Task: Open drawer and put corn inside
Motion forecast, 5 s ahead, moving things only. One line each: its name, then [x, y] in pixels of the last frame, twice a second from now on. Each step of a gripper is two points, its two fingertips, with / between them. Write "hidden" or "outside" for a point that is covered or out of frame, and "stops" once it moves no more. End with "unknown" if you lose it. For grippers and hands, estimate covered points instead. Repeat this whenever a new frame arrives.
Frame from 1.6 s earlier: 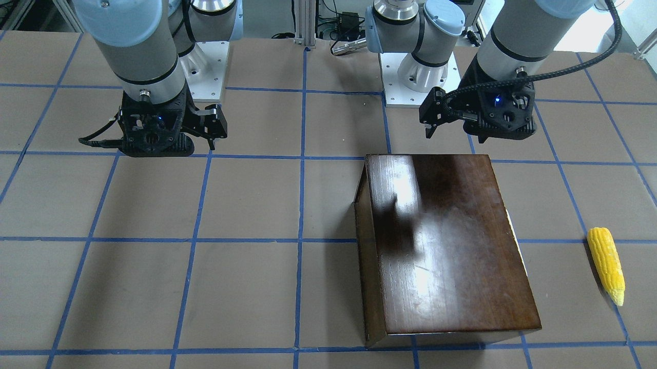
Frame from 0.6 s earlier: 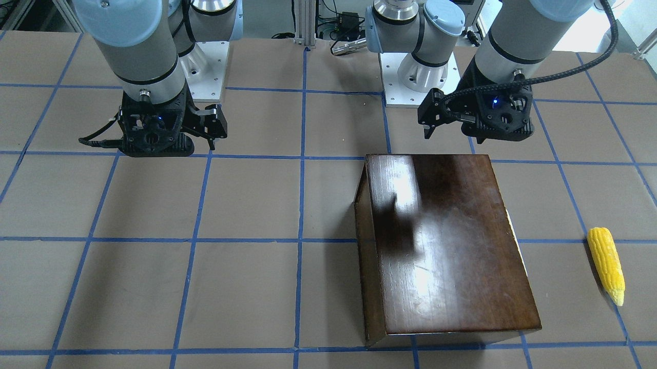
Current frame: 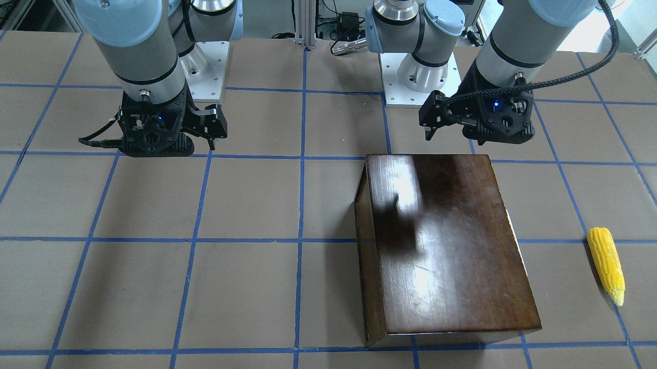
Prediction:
robot's left gripper: [475, 142]/[428, 137] [477, 142]/[430, 138] [496, 151]/[447, 147] [558, 157]/[511, 156] [601, 172]/[558, 166] [593, 209]/[555, 199] [576, 229]/[543, 219] [560, 236]/[531, 228] [544, 241]/[518, 234] [534, 247]/[510, 239] [528, 249]/[504, 241]

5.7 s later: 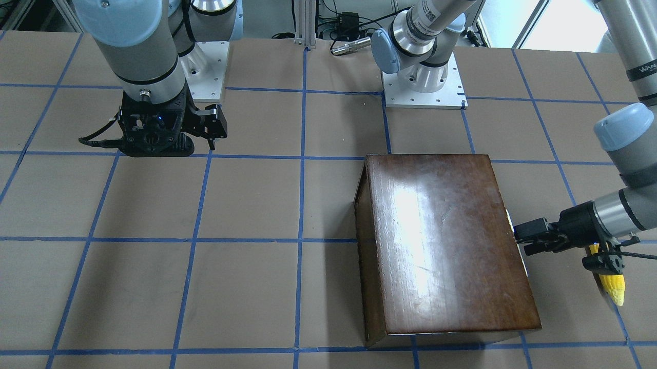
wooden drawer: [487, 246] [488, 246] [490, 246] [494, 246] [499, 246] [503, 246] [506, 246] [509, 246] [512, 246] [516, 246] [521, 246]
robot's left gripper: [522, 251]/[500, 244] [524, 251]/[501, 244] [529, 253]/[506, 246] [536, 252]/[512, 245] [542, 251]/[517, 245] [546, 251]/[521, 244] [549, 250]/[525, 244] [554, 251]/[530, 246] [557, 253]/[532, 247] [559, 253]/[534, 247] [568, 251]/[543, 246]

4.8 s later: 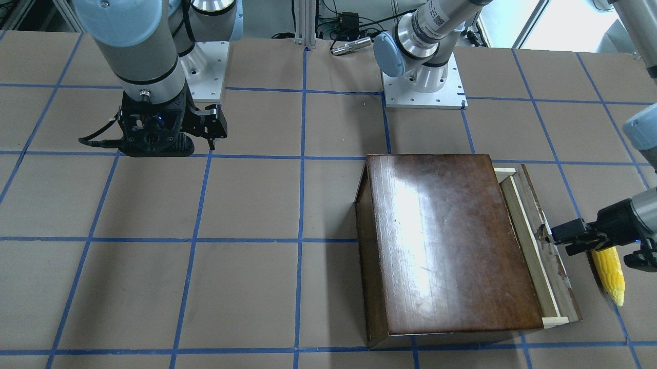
wooden drawer: [518, 246] [524, 246] [529, 246] [534, 246] [536, 246] [542, 246] [547, 246] stops
robot's left gripper: [564, 251]/[539, 246] [576, 254]/[551, 248] [584, 254]/[558, 248] [588, 253]/[561, 247] [592, 253]/[564, 247] [601, 255]/[572, 250] [609, 251]/[580, 246] [638, 241]/[606, 237] outside/[620, 240] [647, 253]/[610, 248] [628, 255]/[593, 250]

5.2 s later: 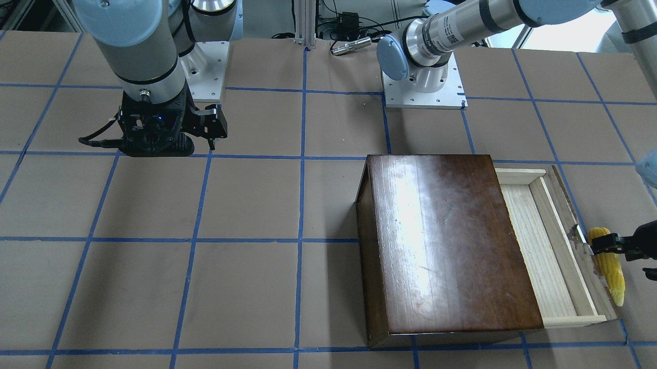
yellow corn cob: [606, 265] [618, 268] [630, 270] [644, 266] [638, 259] [611, 252] [584, 246] [558, 245] [542, 244] [538, 245] [534, 247]
robot's left gripper: [625, 257]/[590, 252] [615, 259]/[589, 255] [622, 260]/[612, 259] [649, 261]/[638, 259] outside/[647, 248] [640, 232]/[626, 231] [577, 236]/[565, 236] [549, 235]/[538, 235] [540, 236]/[529, 236] [545, 240]/[522, 239] [560, 236]/[521, 235]

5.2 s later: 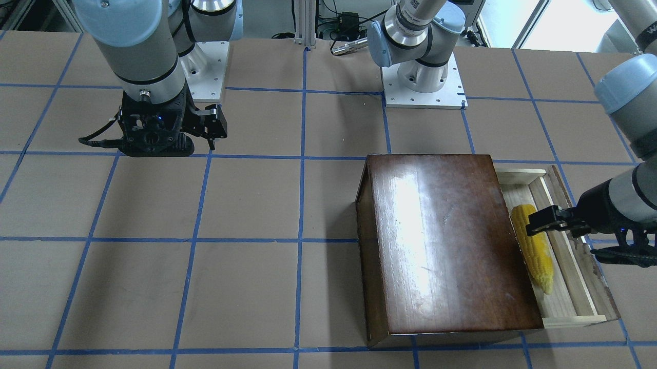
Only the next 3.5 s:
robot's left gripper: [569, 233]/[528, 231] [585, 217]/[538, 214] [542, 208]/[491, 203] [504, 190]/[454, 183] [479, 172]/[431, 166] [468, 160]/[421, 155] [466, 153]/[420, 148] [466, 154]/[419, 148]

